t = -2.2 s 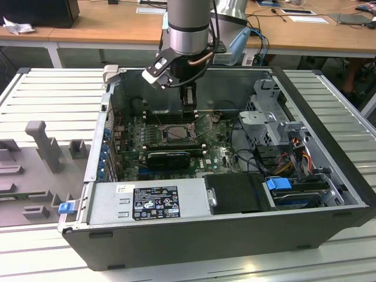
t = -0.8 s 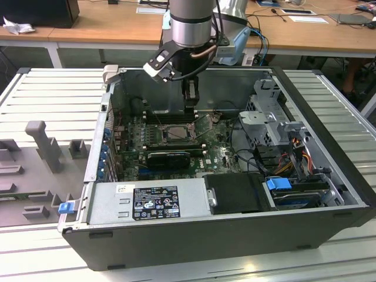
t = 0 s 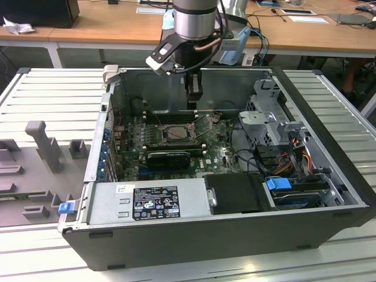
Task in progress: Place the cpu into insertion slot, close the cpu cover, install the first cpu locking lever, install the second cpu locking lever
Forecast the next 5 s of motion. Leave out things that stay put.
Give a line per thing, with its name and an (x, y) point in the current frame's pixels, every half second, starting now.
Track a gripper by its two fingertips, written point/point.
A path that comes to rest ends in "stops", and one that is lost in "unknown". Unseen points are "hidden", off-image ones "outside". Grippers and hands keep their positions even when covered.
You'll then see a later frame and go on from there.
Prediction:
gripper: (191, 110)/(191, 109) (195, 109)/(195, 108) (199, 108)/(199, 108) (206, 109)/(206, 109) (207, 112)/(207, 112) (208, 114)/(208, 114) (211, 114)/(211, 114) (215, 114)/(215, 114) (217, 114)/(217, 114) (219, 116)/(219, 116) (220, 120)/(220, 120)

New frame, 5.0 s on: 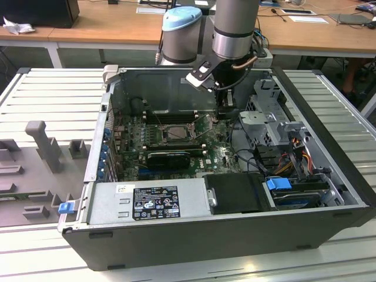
gripper: (220, 120)/(220, 120) (216, 123)/(216, 122) (215, 123)/(215, 122) (213, 123)/(213, 123) (212, 123)/(212, 123) (211, 123)/(211, 123) (210, 123)/(210, 123) (209, 123)/(209, 123) (208, 123)/(208, 123) (207, 123)/(207, 123) (205, 123)/(205, 123)

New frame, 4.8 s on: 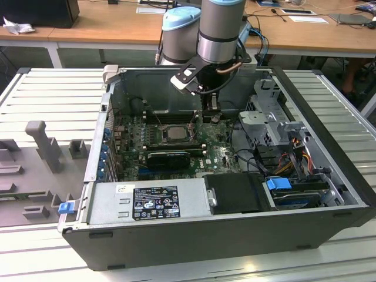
gripper: (206, 123)/(206, 123) (204, 123)/(204, 123) (202, 123)/(202, 123) (201, 123)/(201, 123) (200, 123)/(200, 123) (198, 123)/(198, 123) (197, 123)/(197, 123) (195, 123)/(195, 123) stops

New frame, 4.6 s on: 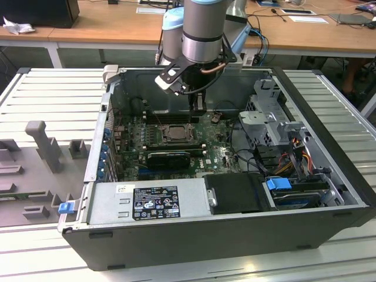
metal cpu locking lever: (187, 117) (187, 117) (186, 118) (184, 118) (183, 119) (182, 120) (179, 123) stops
gripper: (194, 123)/(194, 123) (193, 123)/(193, 123) (192, 123)/(192, 123) (191, 123)/(191, 123) (187, 123)/(187, 123) (183, 125)/(183, 125) (179, 126)/(179, 125) (177, 126)/(177, 126) (177, 124)/(177, 124) stops

